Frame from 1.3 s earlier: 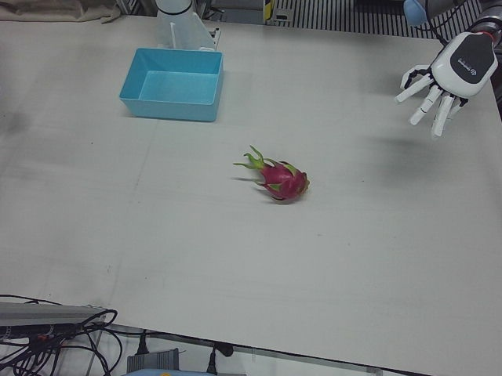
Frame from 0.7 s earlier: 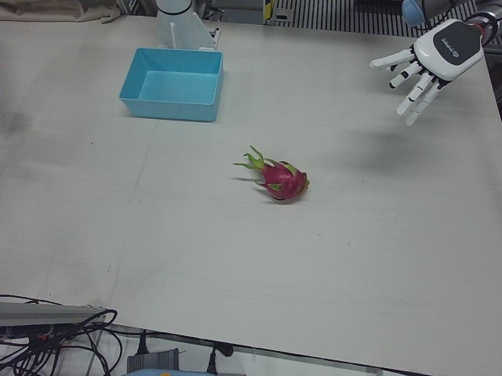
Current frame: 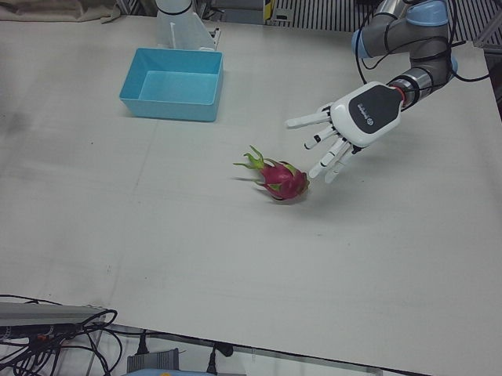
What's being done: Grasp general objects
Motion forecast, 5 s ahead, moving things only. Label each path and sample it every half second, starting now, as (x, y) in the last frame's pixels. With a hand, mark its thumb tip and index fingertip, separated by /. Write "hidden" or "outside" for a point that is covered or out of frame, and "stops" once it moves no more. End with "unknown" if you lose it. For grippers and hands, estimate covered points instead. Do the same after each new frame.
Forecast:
pink dragon fruit: (280, 179) (280, 179) (280, 179) (280, 179) (274, 176) (266, 174) (263, 163) (271, 132) (279, 101) (252, 77) (209, 57)
white five-fingered robot hand: (318, 115)/(286, 125) (284, 138)/(250, 143) (276, 149)/(242, 157) (273, 156)/(241, 171) (262, 155)/(227, 173) (248, 152)/(211, 173) (241, 142)/(204, 163) (253, 111)/(224, 126) (265, 80)/(244, 89) (243, 56)/(221, 62) (205, 35)/(179, 40)

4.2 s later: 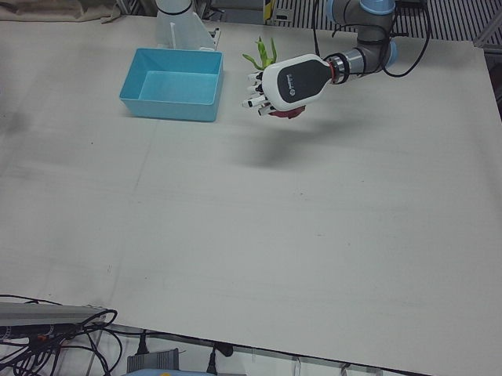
pink dragon fruit: (282, 91) (238, 71) (195, 51) (171, 45) (173, 59) (174, 70) (174, 74) (174, 77) stops
white five-fingered robot hand: (269, 70)/(250, 78) (231, 49)/(208, 55) (193, 29)/(165, 33) (172, 17)/(141, 23) (173, 17)/(140, 29) (179, 25)/(147, 41) (200, 60)/(181, 71) (221, 95)/(214, 102) (276, 136)/(273, 141) (335, 167)/(335, 170) (368, 169)/(372, 165)

